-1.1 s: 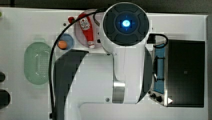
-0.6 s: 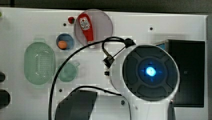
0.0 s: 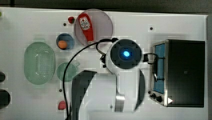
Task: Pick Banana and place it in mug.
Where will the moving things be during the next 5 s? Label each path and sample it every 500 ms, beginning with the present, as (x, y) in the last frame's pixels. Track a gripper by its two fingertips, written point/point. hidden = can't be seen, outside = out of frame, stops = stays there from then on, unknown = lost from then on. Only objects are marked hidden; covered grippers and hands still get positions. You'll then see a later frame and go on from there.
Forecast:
peeled yellow banana: hidden hidden hidden hidden hidden hidden hidden hidden (83, 82) (72, 79) (70, 78)
gripper: (124, 74)/(108, 64) (118, 80)/(103, 77) (117, 70)/(103, 71) (117, 72)/(105, 75) (115, 72)/(108, 73) (118, 72)/(111, 74) (123, 73)/(115, 75) (108, 70)/(98, 72) (83, 81)/(75, 81) (68, 77)/(60, 77) (70, 78)/(63, 78)

